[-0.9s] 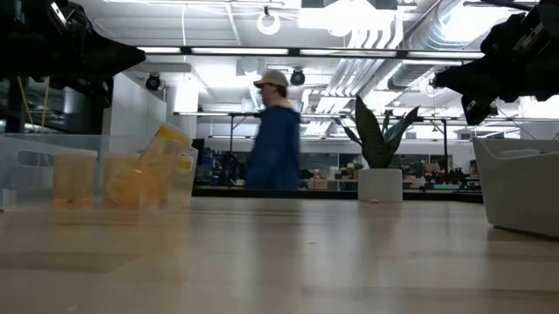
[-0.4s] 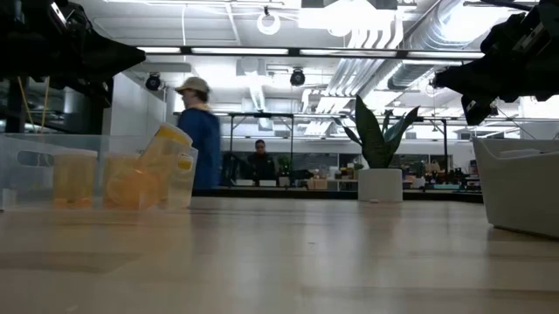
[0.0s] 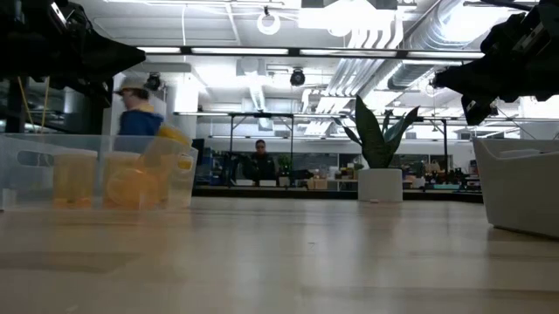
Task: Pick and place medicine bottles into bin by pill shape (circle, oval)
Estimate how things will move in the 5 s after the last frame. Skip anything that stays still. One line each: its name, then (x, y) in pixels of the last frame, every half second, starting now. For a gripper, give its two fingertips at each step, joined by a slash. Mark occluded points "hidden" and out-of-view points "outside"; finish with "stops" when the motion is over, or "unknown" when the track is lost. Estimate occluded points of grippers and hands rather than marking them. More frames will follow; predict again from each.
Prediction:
robot's left gripper: (149, 58)/(149, 58) (149, 58)/(149, 58) (149, 58)/(149, 58) (149, 58)/(149, 58) (149, 58)/(149, 58) (149, 58)/(149, 58) (149, 58)/(149, 58) (149, 58)/(149, 58) (149, 58)/(149, 58) (145, 67)/(144, 66) (133, 61)/(133, 60)

